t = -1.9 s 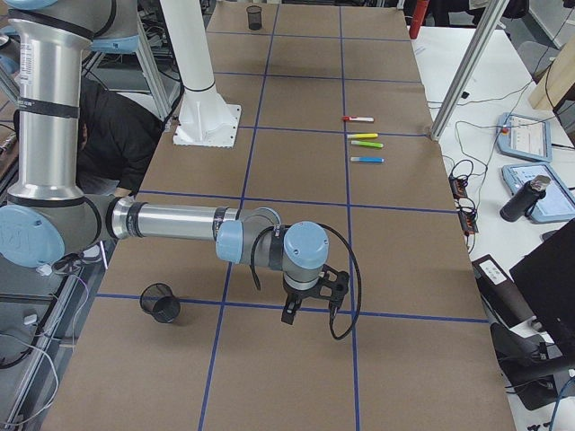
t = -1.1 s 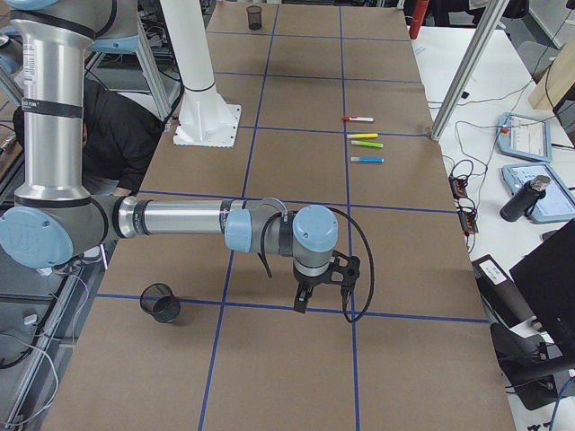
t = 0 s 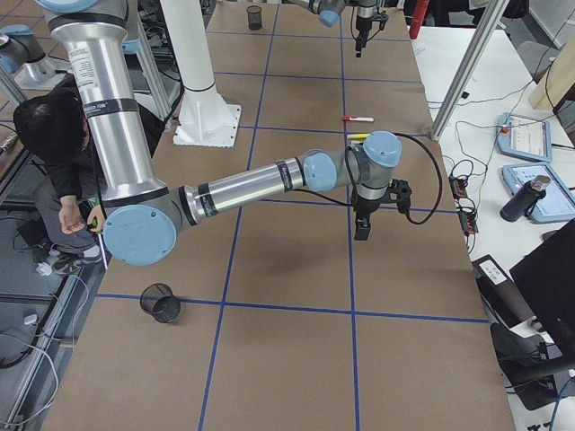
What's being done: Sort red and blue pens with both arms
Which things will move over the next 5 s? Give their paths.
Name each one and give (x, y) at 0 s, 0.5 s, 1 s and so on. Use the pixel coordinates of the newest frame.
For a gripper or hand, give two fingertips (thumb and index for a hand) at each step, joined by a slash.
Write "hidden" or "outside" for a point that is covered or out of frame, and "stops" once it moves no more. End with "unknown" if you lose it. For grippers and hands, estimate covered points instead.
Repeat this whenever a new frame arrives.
white pen with red cap: (358, 119) (358, 119) (358, 119) (358, 119) (358, 119) (358, 119) (360, 114) (365, 106) (367, 86) (367, 60) (367, 43)
human hand on the left: (84, 224)/(75, 231) (79, 223)/(71, 230) (74, 221)/(67, 229) (74, 219)/(68, 227) (74, 217)/(69, 225) (72, 216)/(67, 223) stops
robot's left gripper: (361, 51)/(357, 60) (364, 73)/(362, 83) (361, 91)/(359, 101) (353, 105)/(352, 115) (350, 111)/(349, 121) (347, 116)/(346, 124) (345, 120)/(345, 124) (350, 113)/(351, 115) (357, 85)/(358, 88) (354, 61)/(355, 63) (356, 41)/(358, 43)
robot's right gripper: (357, 212)/(358, 238) (360, 202)/(364, 226) (359, 204)/(365, 229) (359, 194)/(363, 217) (360, 177)/(365, 199) (361, 174)/(366, 195) (361, 173)/(366, 195) (365, 168)/(369, 190) (372, 153)/(375, 174) (373, 145)/(375, 163) (375, 143)/(378, 158)

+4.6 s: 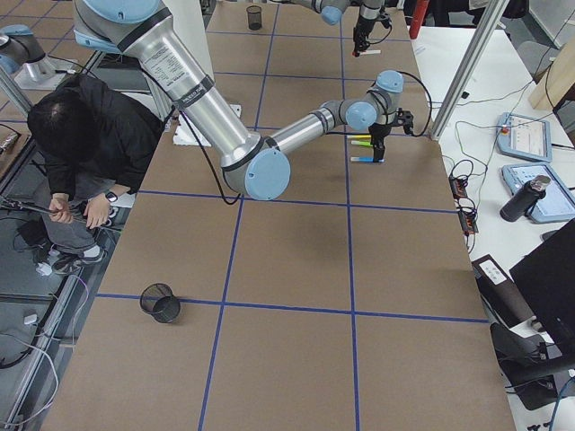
blue pen: (367, 160) (367, 160) (367, 160) (367, 160) (367, 160) (367, 160) (368, 159) (371, 159) (379, 162) (388, 165) (400, 178)
white pen with red cap: (367, 53) (367, 39) (368, 25) (366, 21) (363, 18) (360, 15) (359, 14) (358, 13) hidden hidden hidden
robot's left gripper: (354, 56)/(355, 58) (357, 37)/(358, 39) (356, 28)/(357, 30) (353, 24)/(353, 27) (352, 24)/(353, 27) (348, 19)/(349, 21) (346, 18)/(347, 20) (345, 17)/(346, 20) (333, 9)/(334, 12) outside/(310, 2) outside
robot's right gripper: (373, 145)/(376, 162) (375, 143)/(378, 158) (369, 145)/(371, 160) (363, 151)/(364, 164) (359, 156)/(361, 167) (359, 156)/(360, 167) (360, 160)/(361, 164) (364, 156)/(364, 159) (368, 154)/(369, 157) (378, 162)/(378, 165) (391, 179)/(393, 182)

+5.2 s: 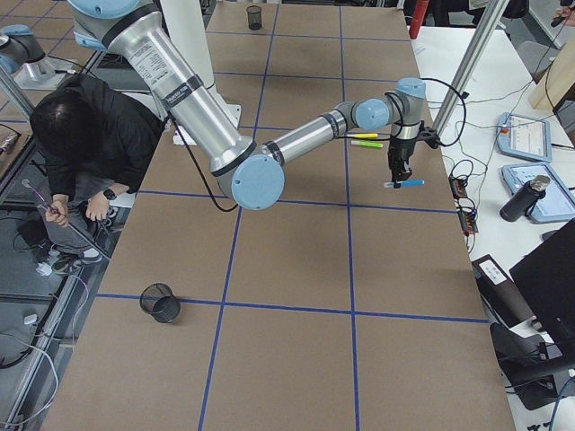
blue pen: (404, 183) (408, 217) (399, 244) (367, 257) (336, 271) (315, 275) (300, 273) (268, 285) (230, 294) (187, 293) (152, 293)
robot's left gripper: outside outside outside outside outside/(251, 1) (245, 3)/(248, 4) (244, 3)/(250, 5) outside/(267, 1) outside outside outside
robot's right gripper: (396, 187)/(398, 189) (404, 217)/(407, 220) (391, 252)/(394, 256) (349, 275)/(351, 280) (321, 274)/(323, 280) (302, 266)/(303, 271) (289, 268)/(290, 275) (263, 279)/(263, 285) (222, 292)/(221, 299) (182, 294)/(180, 301) (143, 285)/(140, 292)

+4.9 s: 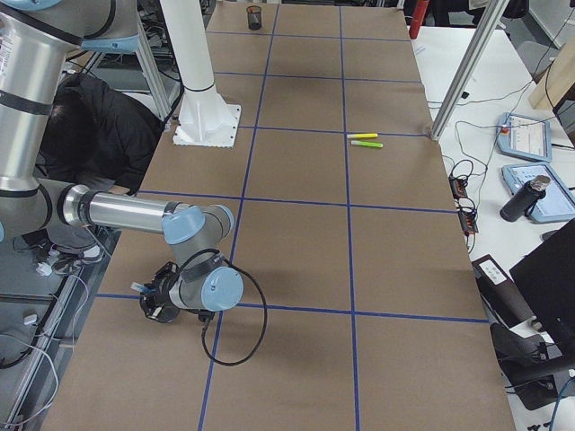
robot's left gripper: outside outside outside outside outside outside outside outside/(342, 5) outside/(338, 7) outside/(329, 9) outside/(324, 5)
robot's right gripper: (149, 287)/(147, 294) (133, 278)/(130, 284) (128, 279)/(124, 285) (137, 274)/(122, 293) (173, 273)/(153, 302) (229, 291)/(213, 322) (288, 294)/(276, 325) (331, 268)/(326, 299) (347, 250)/(343, 281) (350, 242)/(344, 270) (334, 260)/(330, 290)

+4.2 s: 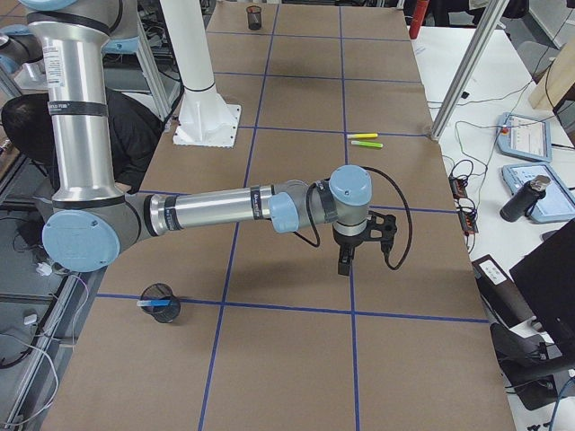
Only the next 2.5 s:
robot's left gripper: outside/(335, 8) outside/(325, 9) outside/(325, 2) stops
robot's right gripper: (351, 242)/(346, 271) (344, 250)/(338, 278) (332, 263)/(329, 293) stops

